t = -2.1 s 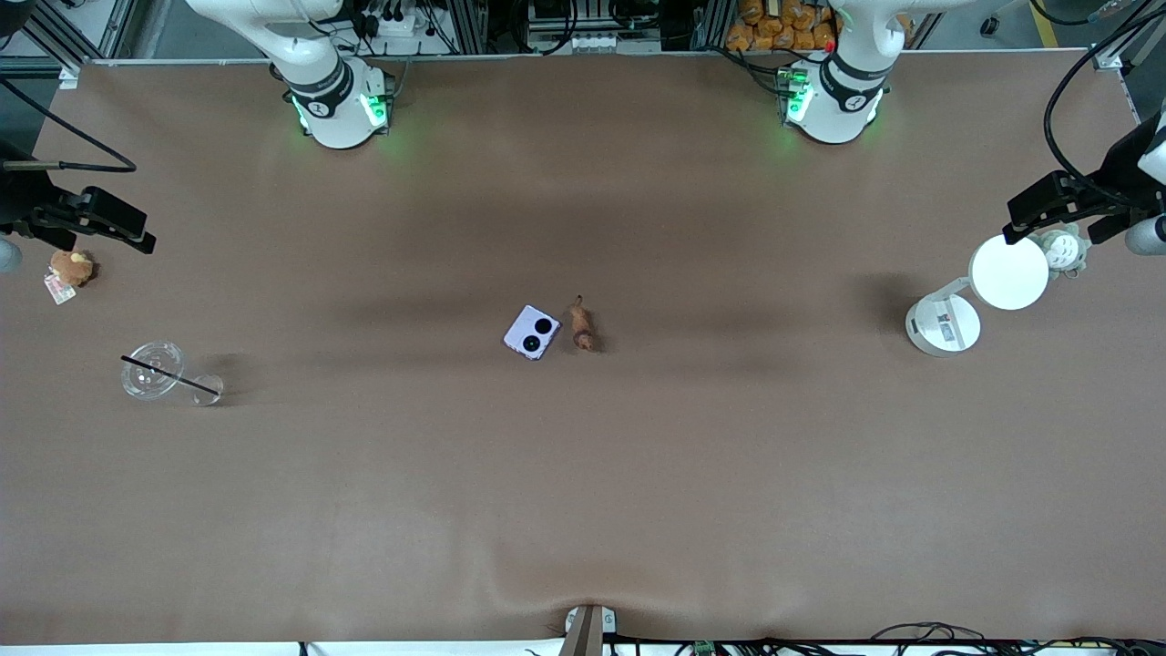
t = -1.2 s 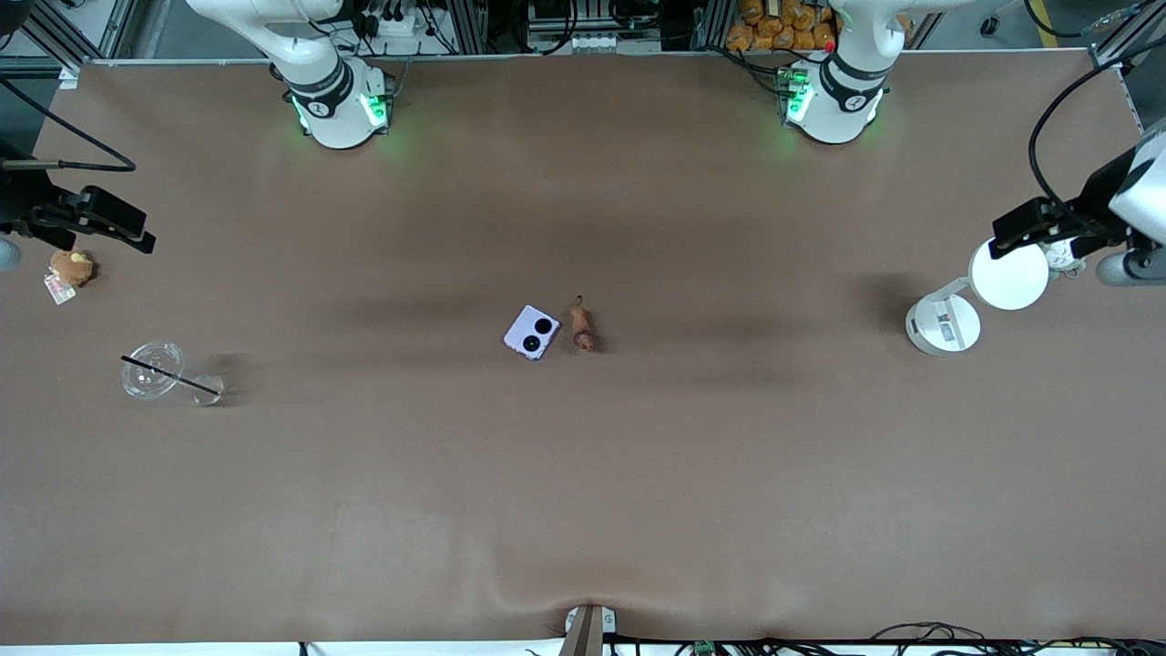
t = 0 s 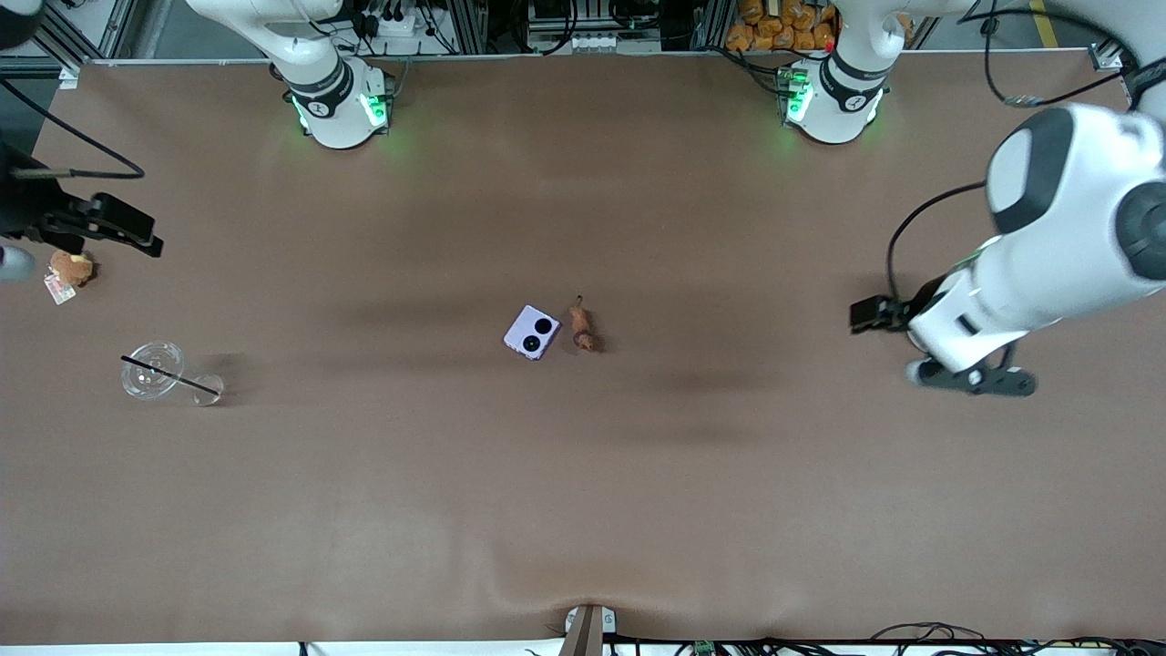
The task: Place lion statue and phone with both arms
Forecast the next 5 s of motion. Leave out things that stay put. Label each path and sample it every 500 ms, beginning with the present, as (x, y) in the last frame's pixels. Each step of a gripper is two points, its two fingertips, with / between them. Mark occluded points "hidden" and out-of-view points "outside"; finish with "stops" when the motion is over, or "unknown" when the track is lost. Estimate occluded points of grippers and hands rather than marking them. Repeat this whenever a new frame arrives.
small brown lion statue: (581, 326) (581, 326) (581, 326) hidden hidden hidden hidden hidden hidden (869, 253) (868, 273)
robot's left gripper: (857, 331)/(921, 338) (763, 360)/(824, 365) (631, 357)/(686, 351) (569, 349)/(620, 340) (561, 334)/(609, 326) (566, 338)/(612, 330) (577, 338)/(595, 335) (602, 350)/(621, 347) (736, 358)/(758, 356) (855, 279)/(878, 277) (923, 293)/(943, 291)
robot's right gripper: (86, 249)/(159, 251) (112, 270)/(181, 271) (110, 273)/(179, 274) (112, 274)/(181, 276) (118, 277)/(186, 278) (122, 277)/(190, 280) (152, 296)/(218, 299) (219, 301)/(279, 317) (369, 297)/(423, 320) (479, 329)/(525, 350) (492, 330)/(535, 349)

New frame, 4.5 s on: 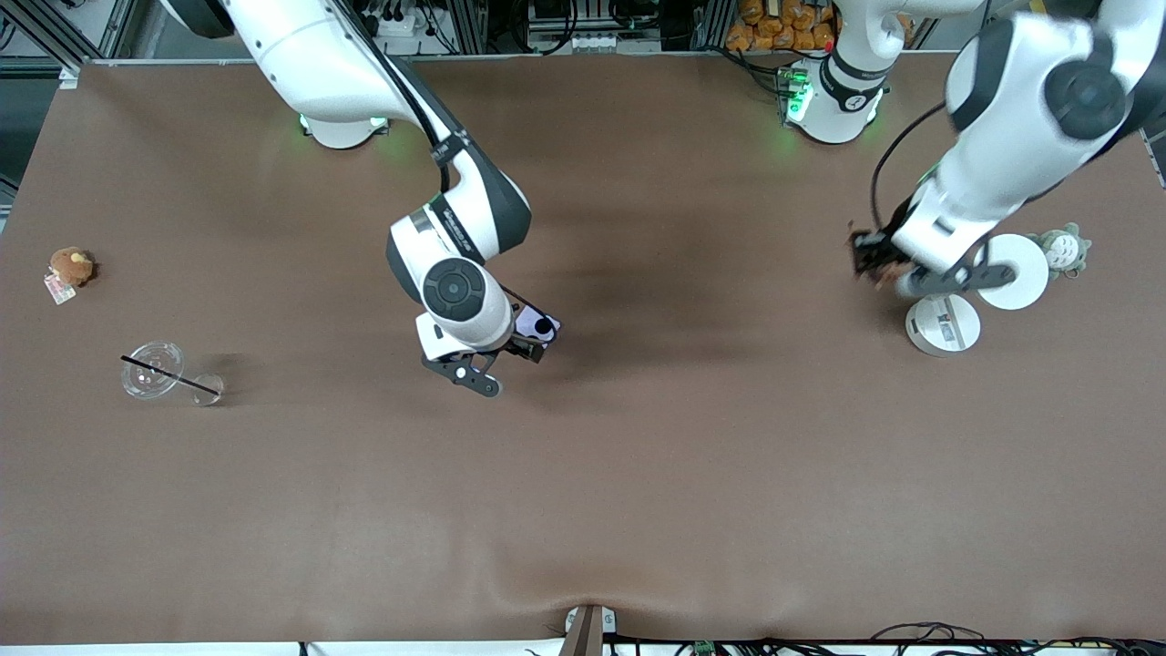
small brown lion statue: (869, 253) (868, 274) (868, 294) (867, 314) (868, 317) stops
lavender folded phone: (532, 332) (532, 332) (532, 332) (532, 332) (532, 332) (532, 332) (532, 332) (529, 334) (527, 337) (441, 353) (304, 386)
robot's left gripper: (859, 274)/(881, 272) (921, 296)/(941, 294) (871, 319)/(890, 318) (858, 328)/(877, 327) (860, 332)/(879, 333) (863, 334)/(882, 335) (851, 336)/(896, 337) (873, 340)/(930, 341) (935, 333)/(1007, 333) (996, 289)/(1079, 285) (1014, 256)/(1093, 250)
robot's right gripper: (480, 330)/(526, 351) (493, 329)/(536, 348) (504, 327)/(546, 344) (506, 325)/(548, 343) (507, 322)/(547, 342) (506, 321)/(546, 341) (508, 324)/(547, 344) (510, 326)/(549, 345) (512, 329)/(546, 345) (420, 351)/(462, 363) (280, 389)/(325, 395)

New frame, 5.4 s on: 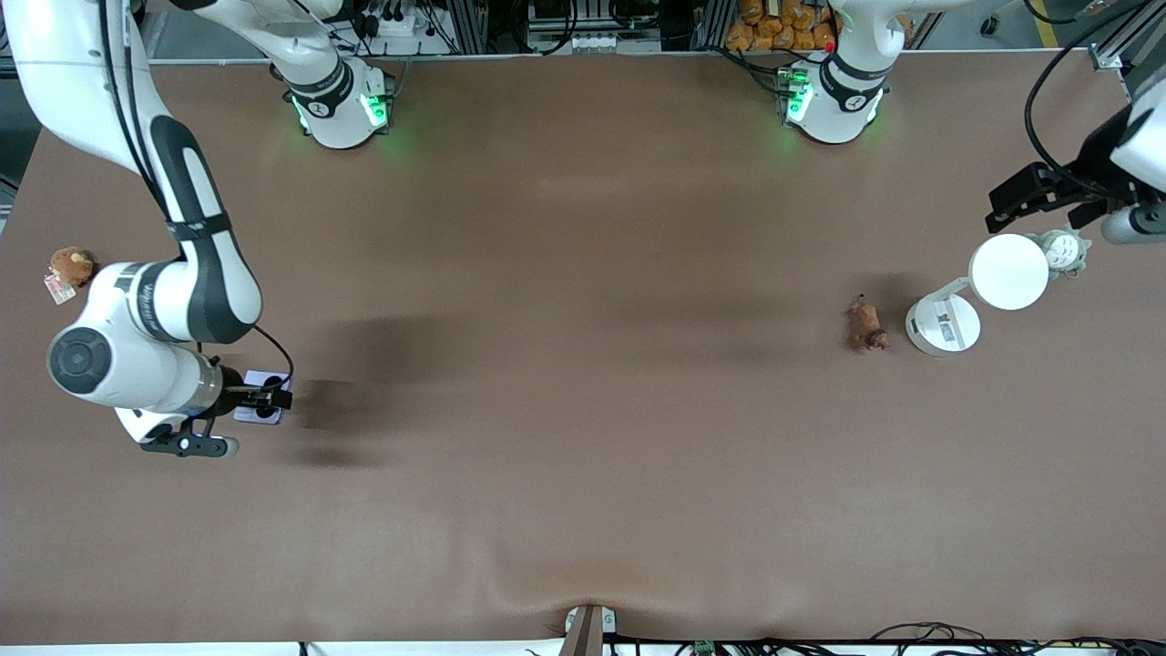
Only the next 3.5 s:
robot's left gripper: (994, 230)/(1070, 224) (1037, 237)/(1115, 228) (1014, 230)/(1091, 223) stops
robot's right gripper: (243, 400)/(285, 403) (231, 410)/(273, 411) (241, 411)/(281, 413) (229, 416)/(277, 417) (169, 396)/(226, 398) (109, 324)/(178, 324) (64, 223)/(141, 223) (81, 217)/(154, 219)

